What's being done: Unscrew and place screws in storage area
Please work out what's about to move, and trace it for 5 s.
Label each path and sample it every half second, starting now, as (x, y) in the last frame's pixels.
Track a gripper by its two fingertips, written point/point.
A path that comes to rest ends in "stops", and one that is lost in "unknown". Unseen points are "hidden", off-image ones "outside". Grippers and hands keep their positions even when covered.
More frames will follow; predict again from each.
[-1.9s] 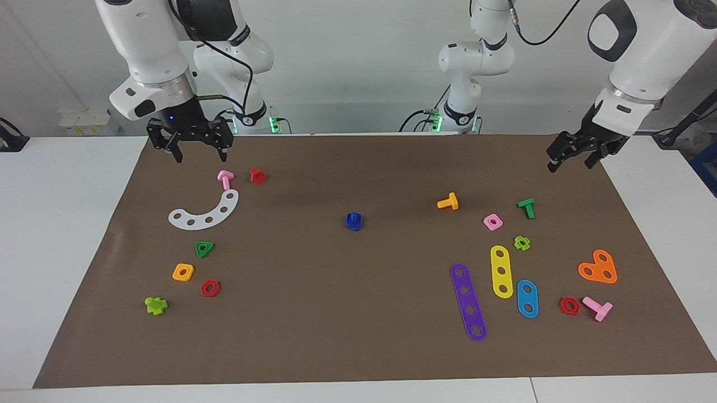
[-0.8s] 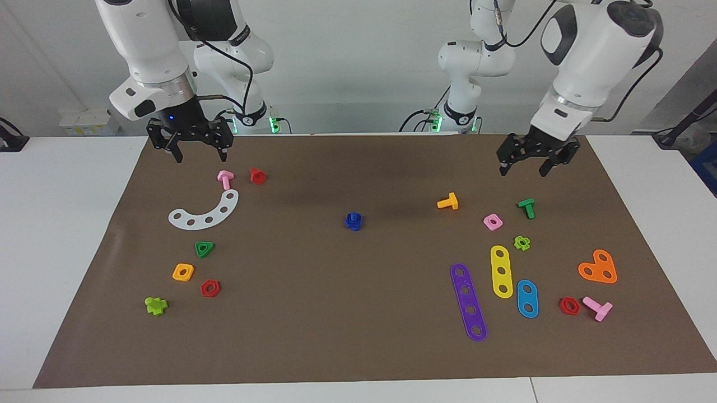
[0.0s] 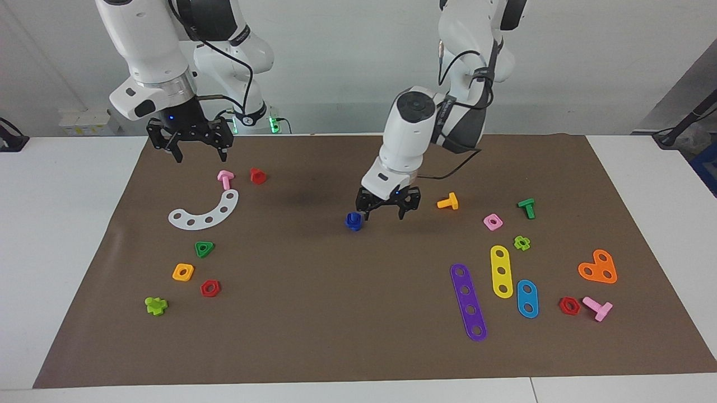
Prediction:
blue square nut: (354, 219) (354, 219) (354, 219) (354, 218) (362, 212) (441, 235) (468, 244) stops
robot's left gripper: (369, 218)/(401, 217) (339, 226)/(365, 227) (341, 223)/(362, 224) (346, 221)/(360, 222) (351, 218)/(366, 218) (436, 240)/(452, 238) (465, 249)/(479, 249) (460, 246)/(485, 246) (516, 232)/(546, 230) (553, 194)/(585, 193) (550, 169)/(586, 167)
robot's right gripper: (181, 159)/(222, 159) (174, 159)/(215, 160) (174, 159)/(215, 160) (176, 159)/(216, 159) (187, 159)/(227, 160) (241, 173)/(275, 172) (304, 200)/(334, 201) (334, 215)/(361, 215) (344, 218)/(365, 218) (346, 221)/(365, 220) (350, 222)/(356, 222)

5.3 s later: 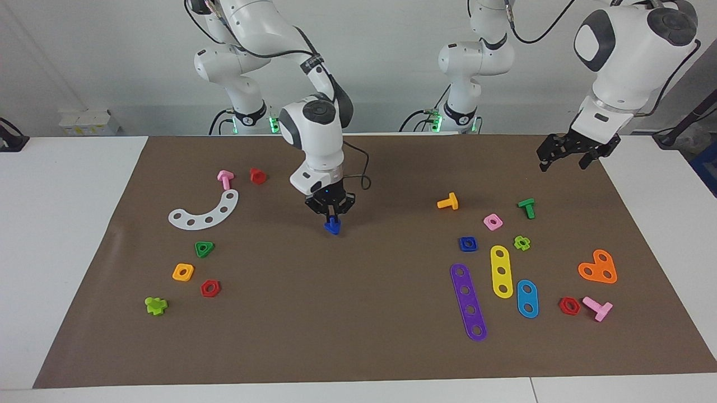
blue screw: (333, 225) (290, 227) (258, 234) (240, 239) stops
robot's left gripper: (546, 168)/(583, 166) (547, 167)/(583, 164) (554, 166)/(591, 163) (560, 154)/(599, 152) stops
robot's right gripper: (328, 221)/(334, 221) (283, 221)/(289, 221) (254, 230)/(260, 231) (233, 235)/(239, 236) (224, 236)/(242, 236) (200, 213)/(234, 214) (185, 183)/(226, 184) (169, 156)/(213, 158) (176, 152)/(219, 154) stops

